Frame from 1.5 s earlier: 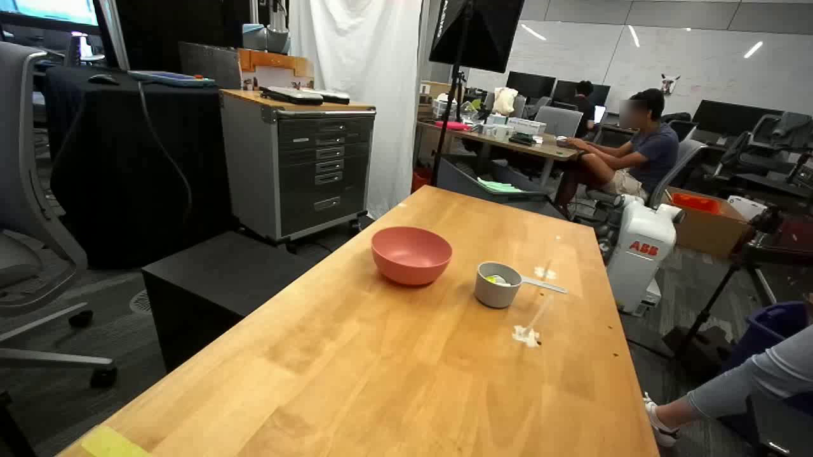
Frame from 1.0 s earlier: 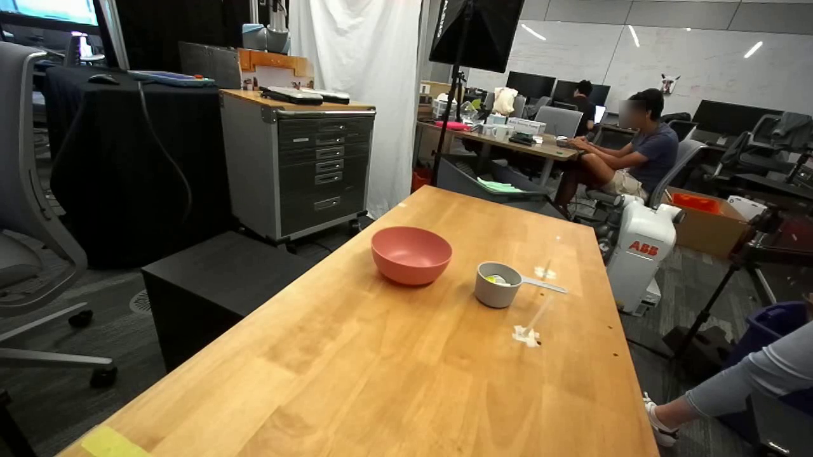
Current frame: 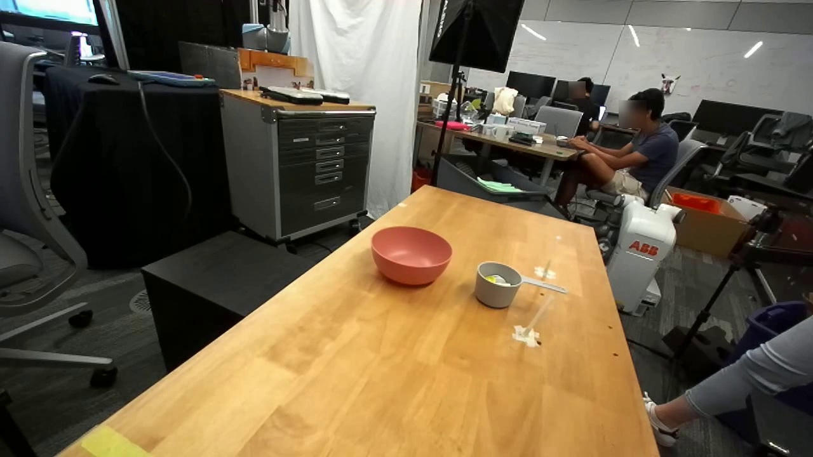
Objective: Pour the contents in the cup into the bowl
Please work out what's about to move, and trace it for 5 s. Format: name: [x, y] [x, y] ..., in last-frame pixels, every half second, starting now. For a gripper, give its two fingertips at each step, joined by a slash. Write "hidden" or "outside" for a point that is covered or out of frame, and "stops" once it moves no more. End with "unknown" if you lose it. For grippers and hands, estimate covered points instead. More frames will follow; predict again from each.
gripper: [793, 188]/outside [745, 162]/[769, 168] [670, 112]/[689, 115] [619, 123]/[646, 120] [601, 140]/[621, 137] [593, 153]/[610, 157] [575, 174]/[589, 188] [585, 219]/[602, 238] [589, 230]/[604, 252] [583, 228]/[596, 251] [576, 228]/[584, 250]

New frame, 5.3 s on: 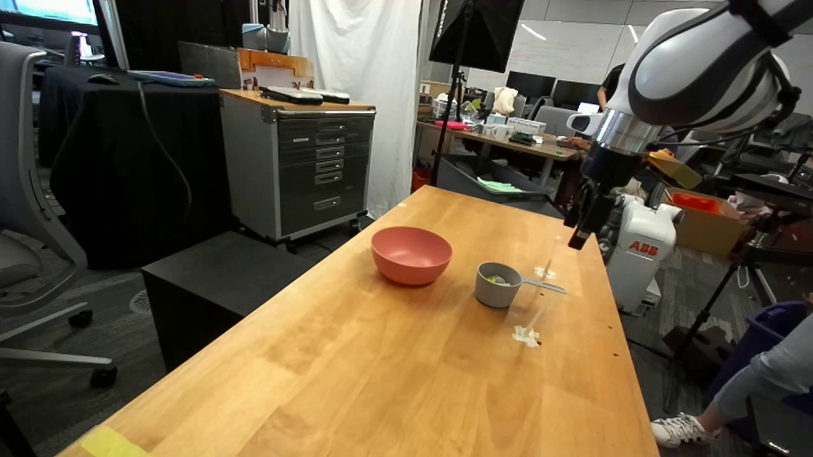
gray measuring cup: [502, 284] [502, 284] [502, 284] [502, 284] [502, 284] [502, 284] [502, 284] [502, 280] [505, 268] [508, 238] [503, 205]
small yellow and white pieces: [498, 282] [498, 282] [498, 282] [498, 282] [498, 282] [498, 282] [497, 281] [497, 277] [500, 265] [505, 236] [501, 202]
gripper: [569, 227]/[575, 248] [557, 238]/[562, 259] [549, 247]/[551, 268] [544, 262]/[546, 284] [540, 272]/[541, 295] [535, 282]/[536, 296] [535, 287]/[535, 293] [534, 286]/[534, 291] [537, 275]/[535, 280] [540, 248]/[537, 252] [534, 215]/[529, 218]

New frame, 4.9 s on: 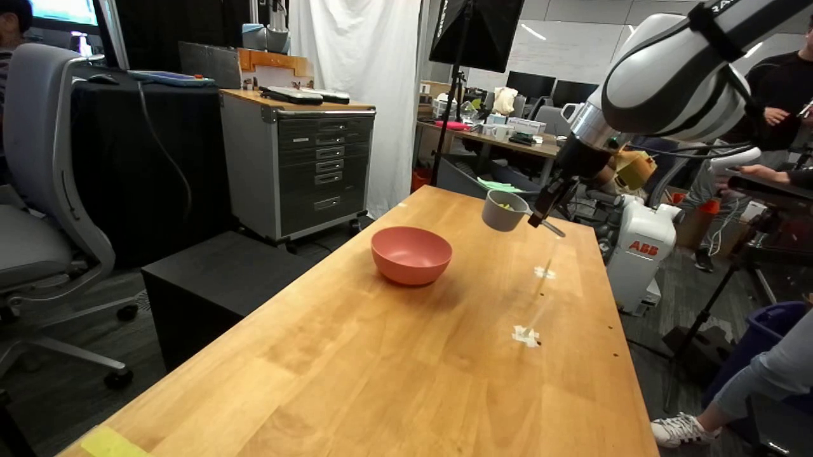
gray measuring cup: [508, 212] [489, 186] [473, 190] [457, 197] [450, 201] [446, 205] [445, 204] [445, 205] [444, 209] [443, 213] [440, 202]
small yellow and white pieces: [506, 209] [487, 183] [470, 189] [454, 196] [446, 201] [441, 205] [440, 206] [440, 208] [439, 211] [438, 214] [436, 203]
gripper: [538, 223]/[534, 226] [517, 197]/[512, 200] [494, 188]/[489, 191] [484, 207]/[479, 211] [477, 211]/[471, 216] [472, 215]/[467, 221] [471, 214]/[466, 221] [473, 212]/[467, 219] [471, 214]/[466, 222] [468, 224]/[463, 232] [465, 214]/[459, 222]

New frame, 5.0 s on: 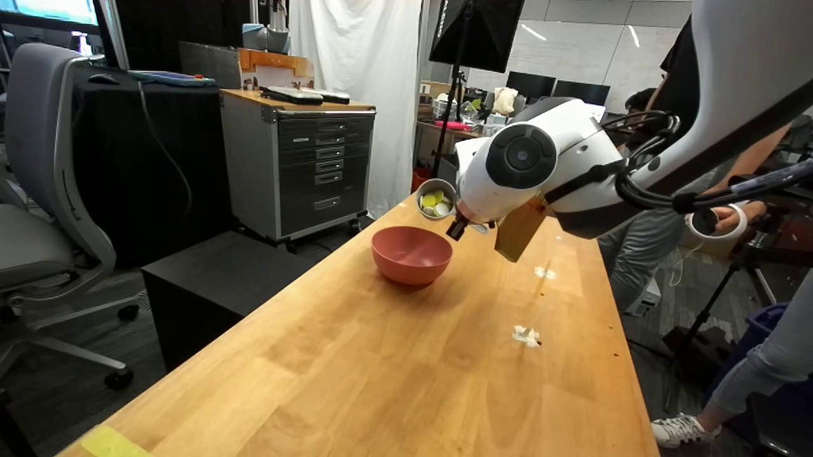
gray measuring cup: [440, 202] [436, 195] [431, 204] [427, 214] [422, 225] [429, 218] [435, 203] [438, 193] [440, 190] [441, 186] [441, 180]
small yellow and white pieces: [436, 203] [432, 197] [427, 206] [422, 217] [417, 227] [424, 223] [430, 210] [434, 200] [436, 198] stops
gripper: [465, 214]/[459, 222] [461, 207]/[456, 216] [458, 197]/[453, 206] [457, 192]/[453, 201] [449, 231]/[445, 240] [452, 232]/[447, 241] [463, 214]/[457, 222] [465, 203]/[459, 212] [469, 198]/[465, 207] [470, 192]/[466, 201] [470, 182]/[466, 191]

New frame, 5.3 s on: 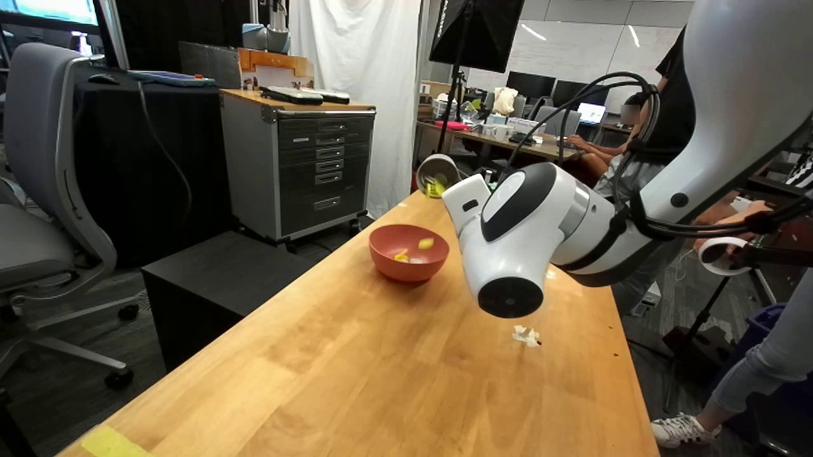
gray measuring cup: [441, 176] [440, 172] [441, 169] [443, 168] [445, 166] [445, 162] [444, 160] [446, 156] [462, 143] [489, 164] [516, 185]
small yellow and white pieces: [434, 192] [428, 203] [429, 201] [420, 243] [408, 257] stops
gripper: [469, 181]/[466, 190] [468, 176]/[465, 185] [470, 171]/[467, 181] [472, 169]/[470, 179] [473, 166]/[471, 175] [474, 161]/[472, 170] [473, 158]/[472, 167] [473, 157]/[472, 166] [492, 143]/[489, 153] [538, 139]/[533, 149] [574, 173]/[569, 181]

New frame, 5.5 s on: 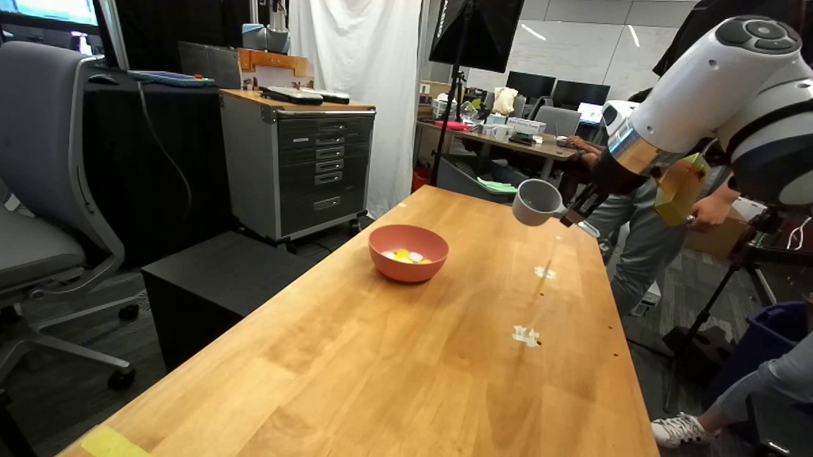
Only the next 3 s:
gray measuring cup: [541, 204] [525, 260] [511, 309] stops
gripper: [569, 216]/[565, 223] [563, 288]/[559, 294] [543, 305]/[534, 311] [558, 246]/[545, 243] [575, 204]/[560, 205] [613, 192]/[606, 196] [640, 198]/[644, 203]

